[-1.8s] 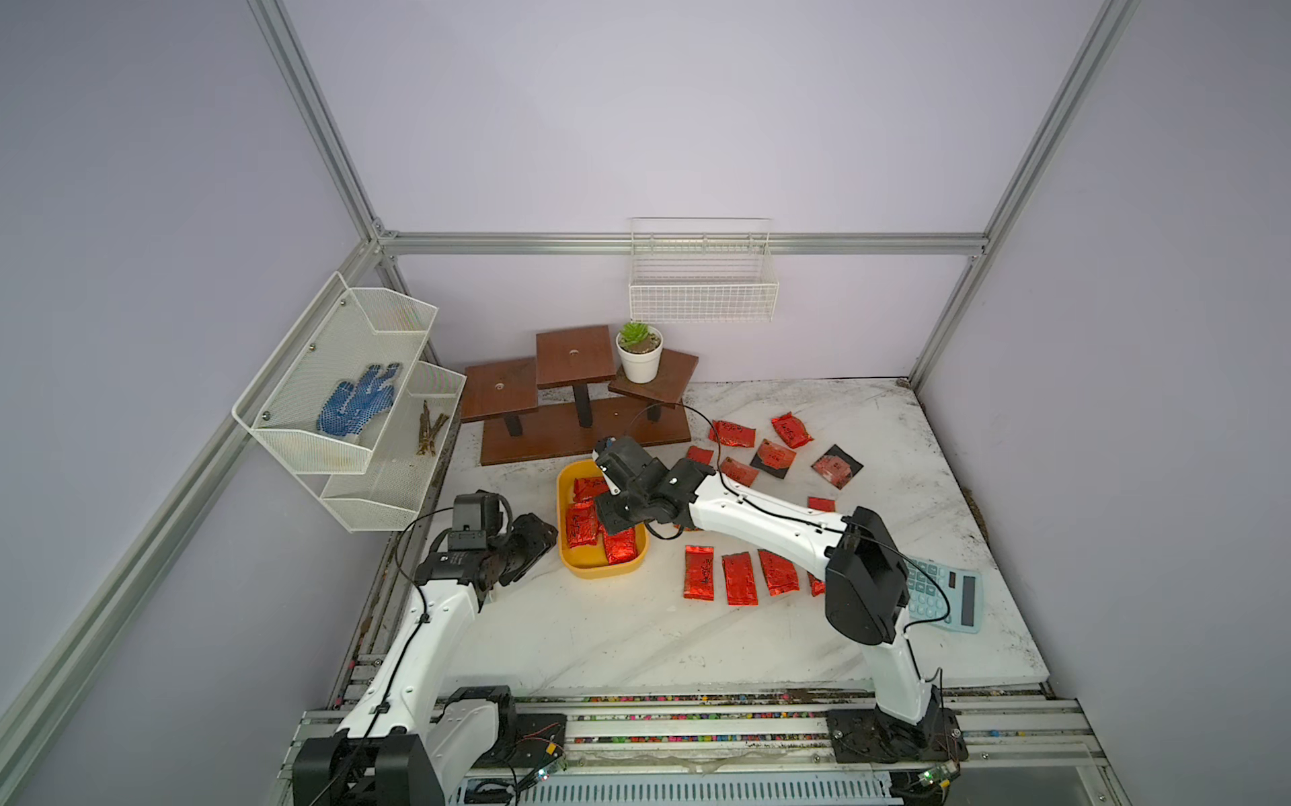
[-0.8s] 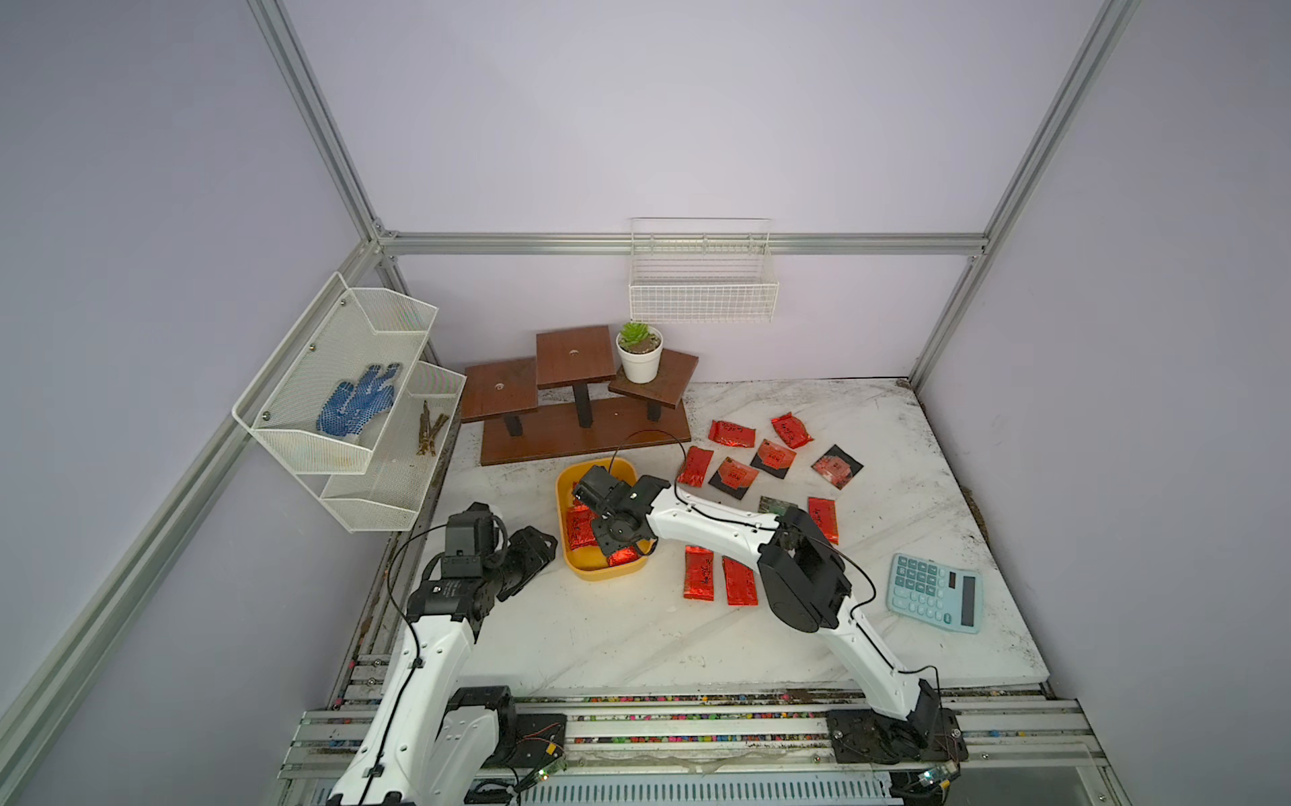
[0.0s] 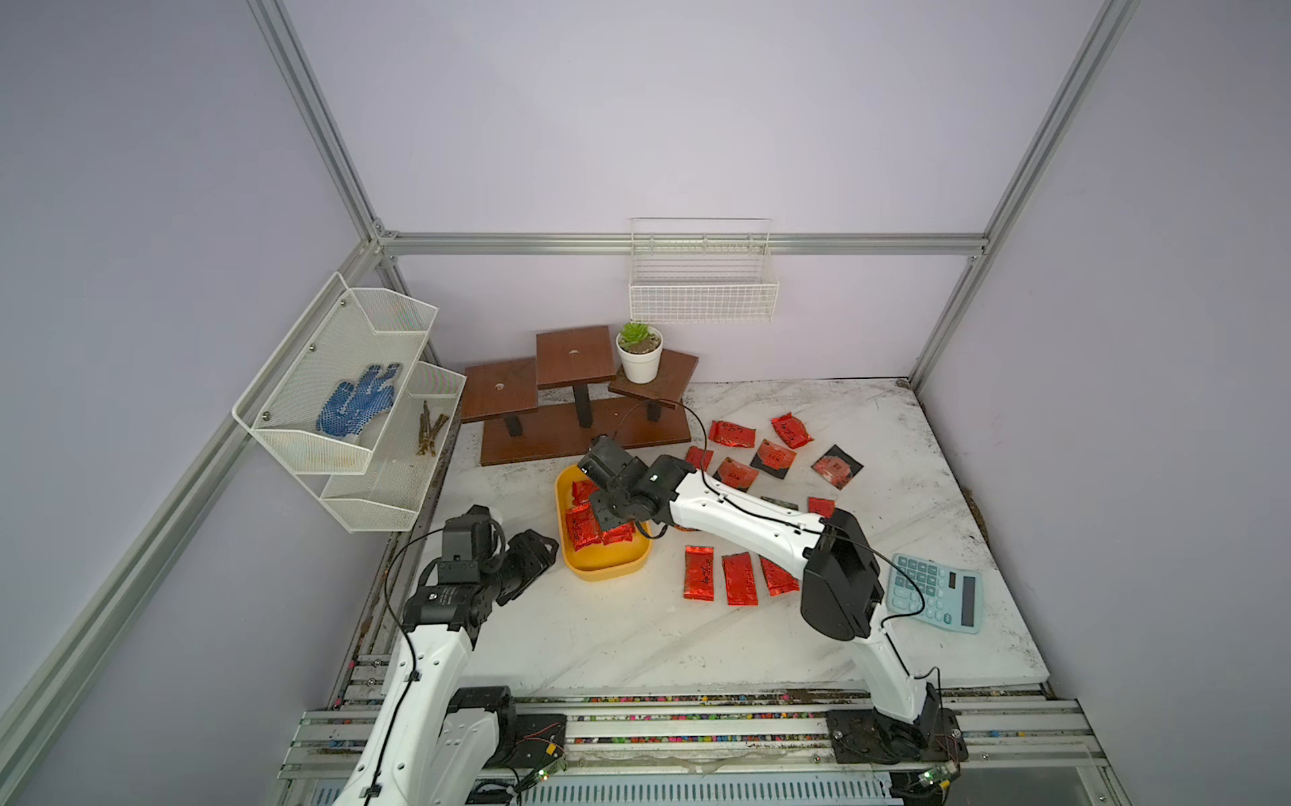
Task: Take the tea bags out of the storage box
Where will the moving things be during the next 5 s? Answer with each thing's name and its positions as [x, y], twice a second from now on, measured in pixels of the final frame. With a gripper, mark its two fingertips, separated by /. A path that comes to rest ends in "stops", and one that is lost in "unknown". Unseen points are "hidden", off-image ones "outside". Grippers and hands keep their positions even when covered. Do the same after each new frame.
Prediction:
red tea bag: [615, 524] [687, 577] [758, 631] [779, 637] stops
left gripper: [555, 538]/[559, 548] [567, 538]/[571, 548] [579, 538]/[583, 548] [585, 530]/[589, 542] [585, 527]/[589, 539] [570, 527]/[574, 539] [555, 535]/[559, 546] [552, 543]/[556, 553] stops
right gripper: [605, 528]/[599, 518] [681, 583]/[676, 571] [756, 639]/[752, 625] [771, 637]/[765, 621] [769, 622]/[762, 603] [711, 582]/[701, 560] [626, 551]/[615, 528] [594, 541]/[585, 520] [593, 536]/[585, 518] stops

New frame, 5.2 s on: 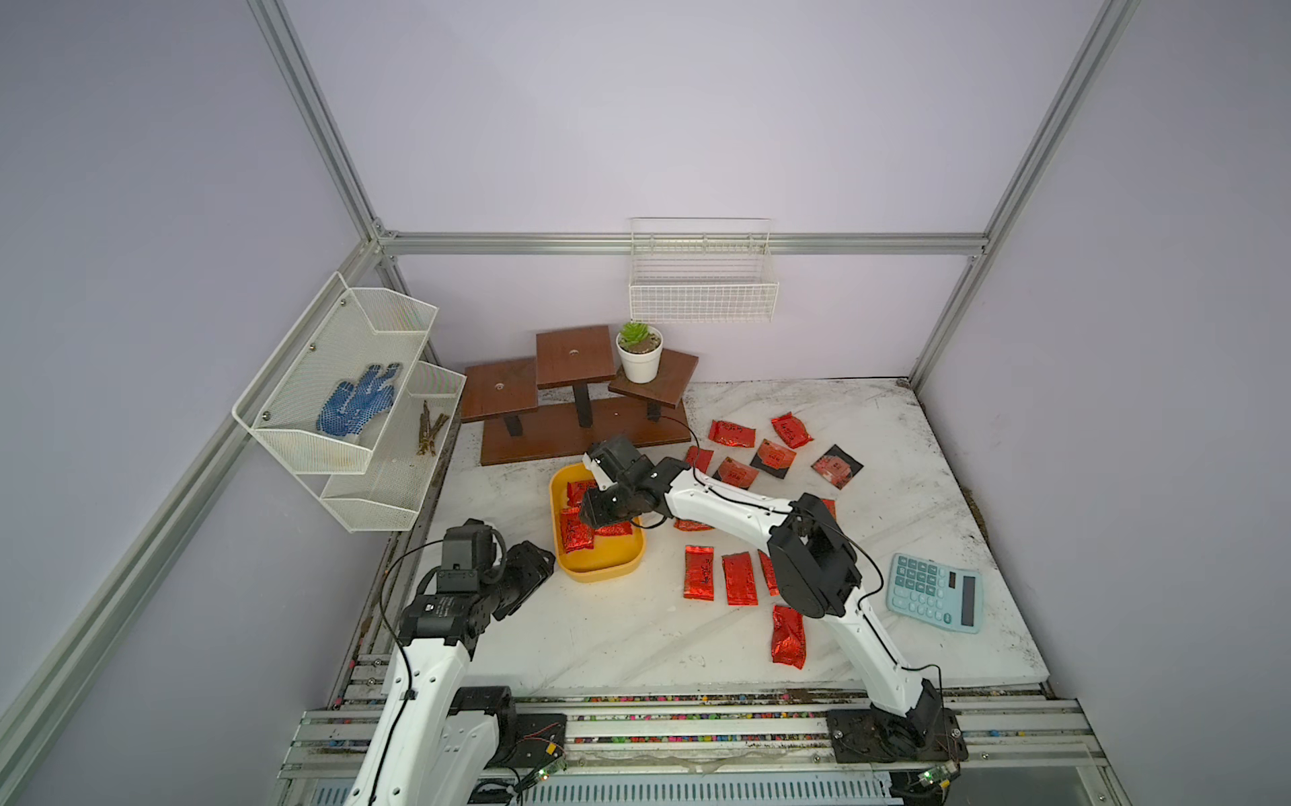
red tea bag: [577, 528] [577, 529] [585, 529] [623, 526] [677, 551] [729, 599] [739, 617] [750, 635] stops
left gripper: [551, 552]/[555, 562] [552, 552]/[556, 562] [555, 552]/[559, 562] [567, 552]/[570, 564] [589, 554]/[592, 566] [614, 551]/[617, 564] [619, 539]/[622, 553] [625, 526]/[627, 542] [602, 520]/[622, 519] [583, 525]/[625, 517] [579, 528]/[629, 519]
right gripper: [587, 526]/[581, 510] [589, 530]/[584, 517] [599, 534]/[595, 522] [638, 531]/[635, 521] [692, 558]/[690, 548] [743, 606]/[740, 594] [754, 619]/[749, 604] [765, 633]/[758, 615] [744, 588]/[734, 566] [724, 569]/[711, 545] [712, 568]/[698, 545]

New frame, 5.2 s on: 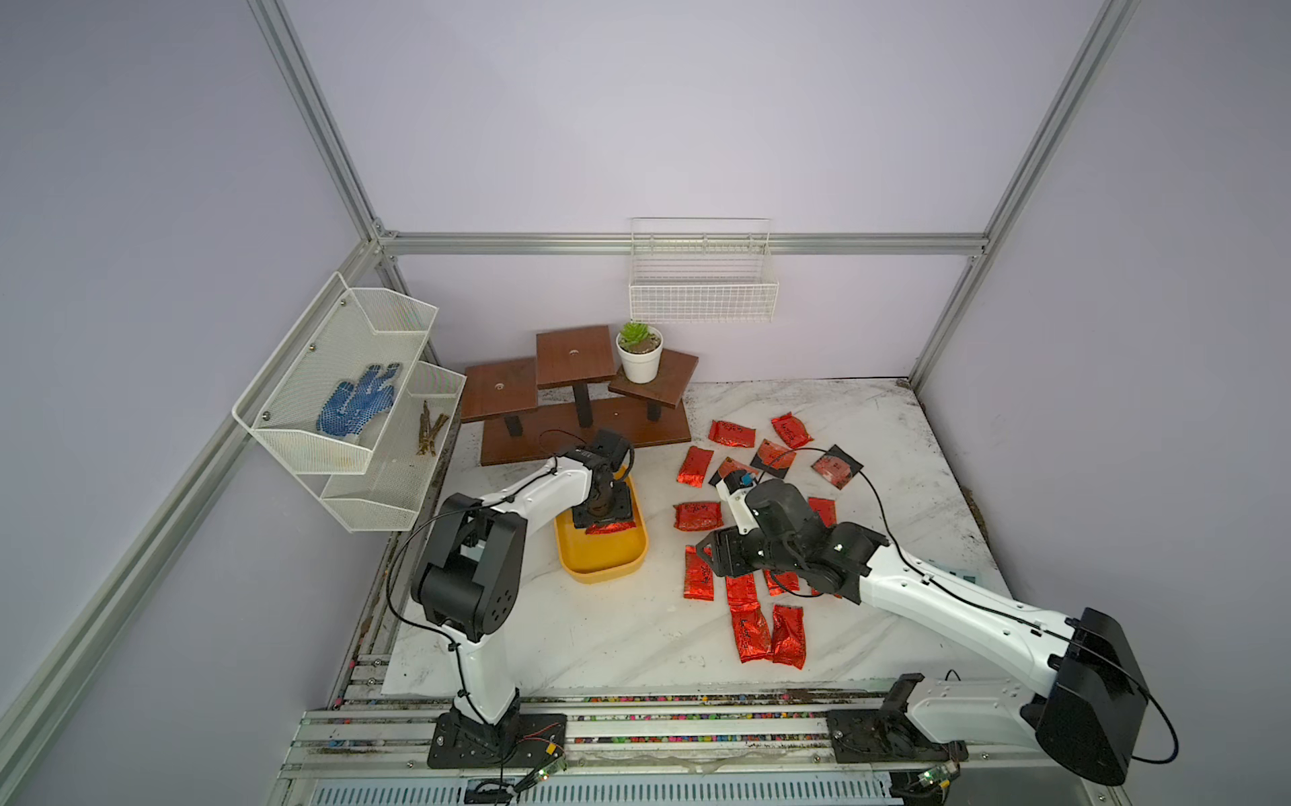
red tea bag: [609, 518] [608, 518] hidden hidden hidden hidden hidden hidden hidden [704, 633] [704, 633]
left gripper: [581, 526]/[629, 518] [589, 526]/[621, 521] [618, 545]/[641, 540] [652, 568]/[669, 562] [685, 592]/[696, 584] [703, 640]/[715, 632] [704, 652]/[718, 644] [695, 639]/[709, 630] [683, 623]/[698, 612] [672, 606]/[686, 594] [624, 575]/[635, 573]
right gripper: [710, 568]/[696, 546] [708, 570]/[694, 548] [725, 570]/[710, 544] [747, 569]/[730, 540] [768, 568]/[750, 535] [777, 576]/[763, 544] [777, 578]/[765, 546] [769, 567]/[755, 534] [758, 553]/[743, 519] [748, 539]/[731, 505] [684, 522]/[669, 493]

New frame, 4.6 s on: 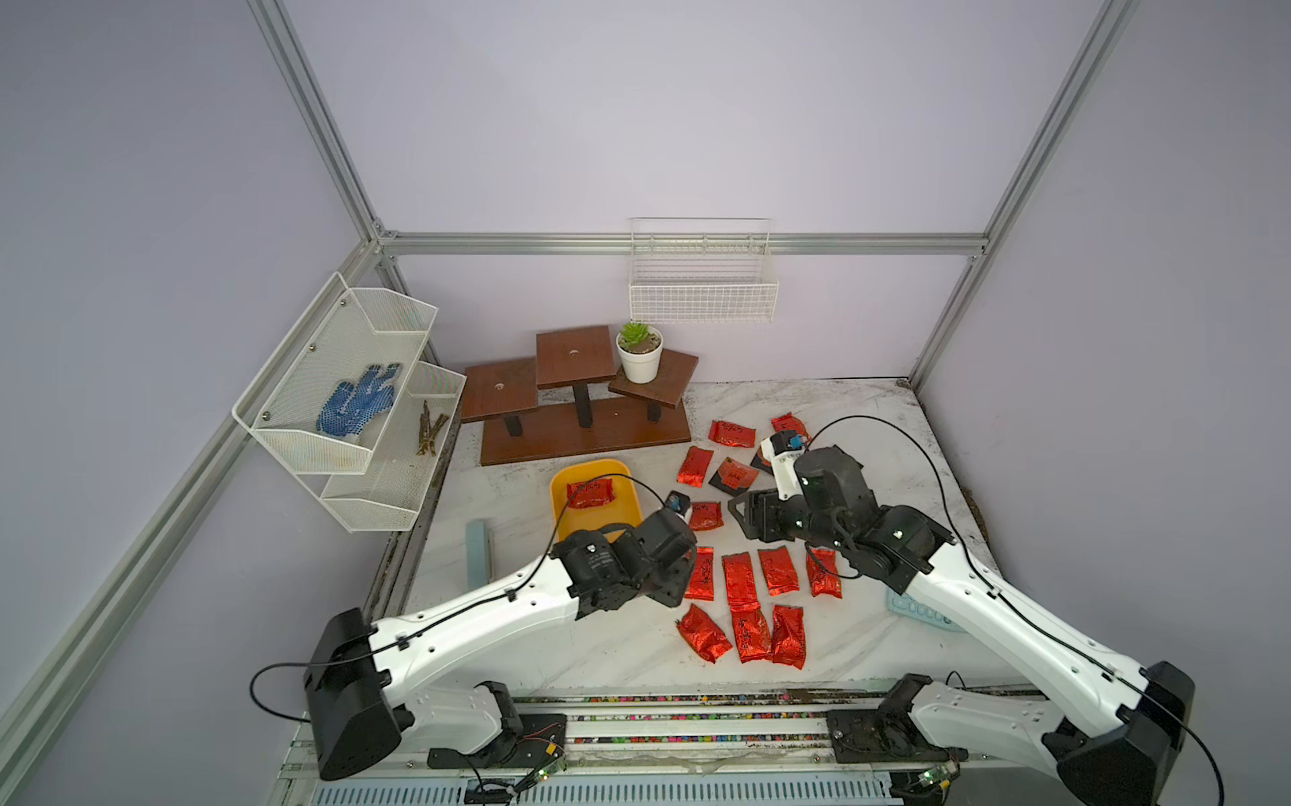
left gripper: [670, 602]/[684, 590] [612, 568]/[622, 569] [555, 534]/[561, 548] [556, 535]/[562, 549] [558, 536]/[564, 550] [559, 536]/[565, 550] [559, 536]/[565, 550] [561, 536]/[565, 550] [555, 533]/[560, 548] [547, 528]/[551, 544] [561, 516]/[559, 534]
right gripper: [746, 536]/[728, 502] [669, 519]/[655, 491] [591, 502]/[581, 480] [587, 504]/[580, 485] [584, 509]/[578, 491] [583, 514]/[577, 496] [586, 517]/[580, 499] [593, 526]/[587, 506] [595, 528]/[585, 506] [589, 524]/[573, 504] [583, 526]/[567, 508]

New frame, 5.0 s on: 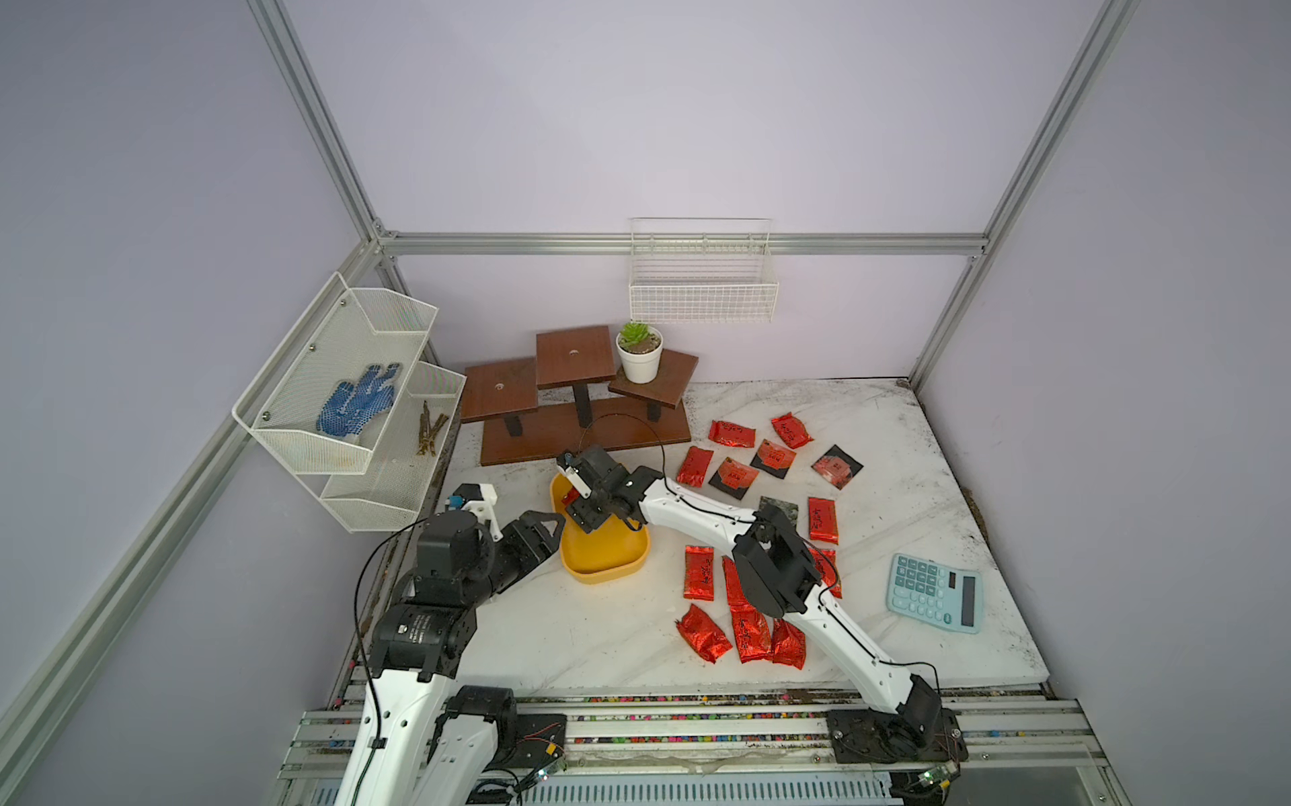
red tea bag: [583, 498] [583, 495] [601, 506] [655, 541] [689, 591] [667, 622] [657, 637] stops
left gripper: [561, 516]/[559, 534] [574, 512]/[570, 530] [581, 511]/[575, 529] [575, 514]/[570, 532] [569, 517]/[567, 535] [569, 526]/[567, 541] [567, 524]/[566, 539] [559, 512]/[559, 528] [537, 495]/[536, 509] stops
right gripper: [583, 526]/[567, 508] [587, 516]/[574, 502] [607, 521]/[598, 509] [663, 556]/[655, 542] [698, 607]/[691, 592] [672, 638]/[666, 623] [656, 625]/[643, 604] [644, 584]/[620, 558] [621, 559]/[593, 542] [621, 563]/[595, 553] [621, 567]/[595, 559]

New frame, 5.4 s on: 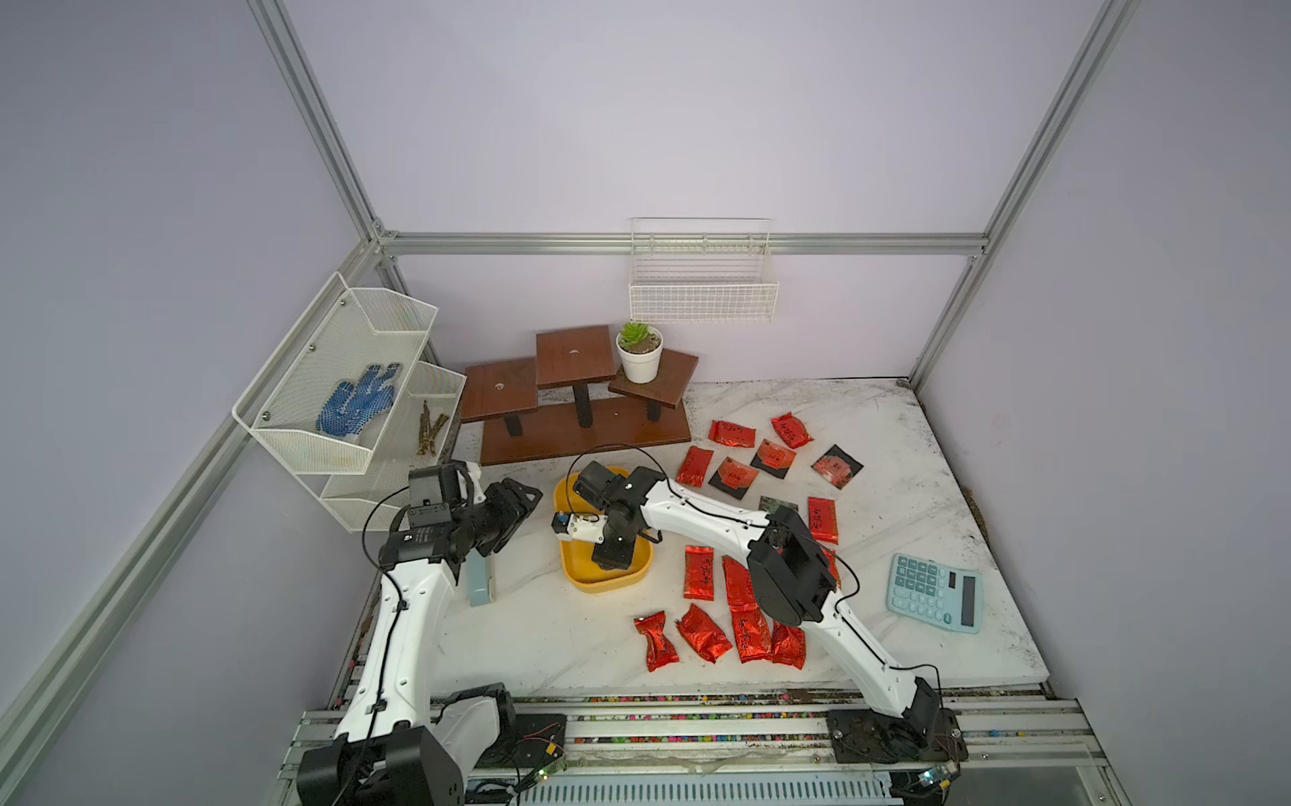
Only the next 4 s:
left gripper: [541, 490]/[537, 502] [550, 476]/[550, 494] [559, 462]/[564, 485] [553, 446]/[563, 478] [527, 474]/[549, 495] [458, 516]/[529, 502] [473, 510]/[540, 498] [472, 500]/[539, 486] [472, 500]/[539, 486]
right gripper: [619, 568]/[593, 560] [656, 532]/[633, 514] [693, 496]/[673, 469] [748, 475]/[740, 435] [806, 494]/[828, 455] [816, 509]/[892, 509] [829, 487]/[900, 502] stops

